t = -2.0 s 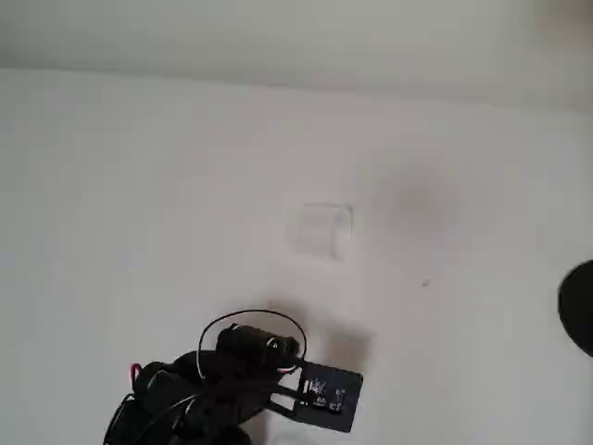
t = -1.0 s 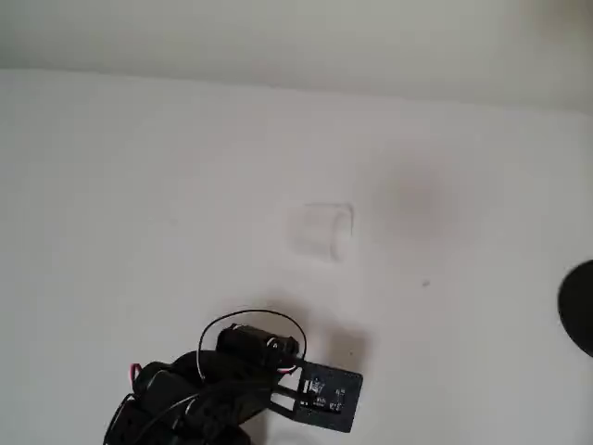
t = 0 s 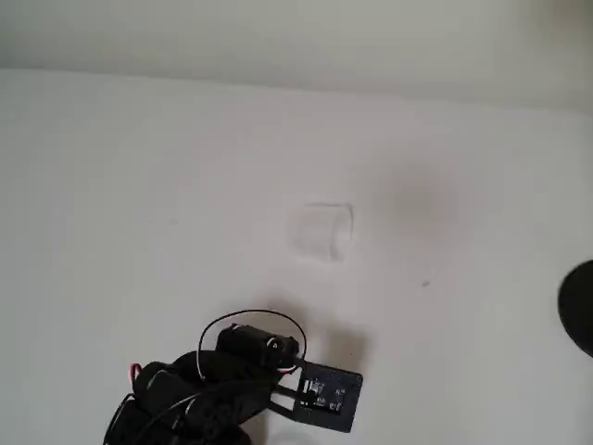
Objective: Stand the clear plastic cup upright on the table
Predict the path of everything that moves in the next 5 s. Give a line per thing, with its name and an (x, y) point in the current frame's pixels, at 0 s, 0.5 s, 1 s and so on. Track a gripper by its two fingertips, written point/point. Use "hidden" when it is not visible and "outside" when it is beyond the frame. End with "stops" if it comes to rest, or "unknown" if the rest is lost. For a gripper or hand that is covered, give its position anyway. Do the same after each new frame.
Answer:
clear plastic cup: (322, 231) (322, 231) (322, 231) (322, 231) (322, 231) (322, 231) (323, 230) (346, 199) (353, 145) (301, 228) (322, 235)
black robot gripper: (295, 350)/(294, 342) (296, 346)/(294, 338) (297, 342)/(295, 334) (298, 333)/(298, 317) (301, 300)/(311, 249) (304, 267)/(324, 181) (313, 262)/(326, 189) (347, 232)/(347, 170) (374, 174)/(324, 122) (329, 243)/(267, 224) (354, 247)/(289, 231)

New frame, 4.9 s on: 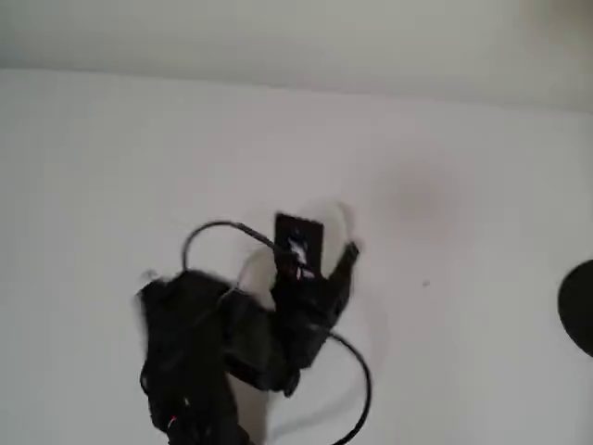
black robot gripper: (353, 248)/(288, 229) (359, 247)/(293, 237) (363, 257)/(269, 262) (364, 250)/(252, 248) (332, 255)/(226, 216) (299, 303)/(253, 278) (280, 339)/(278, 331) (280, 342)/(277, 334) stops

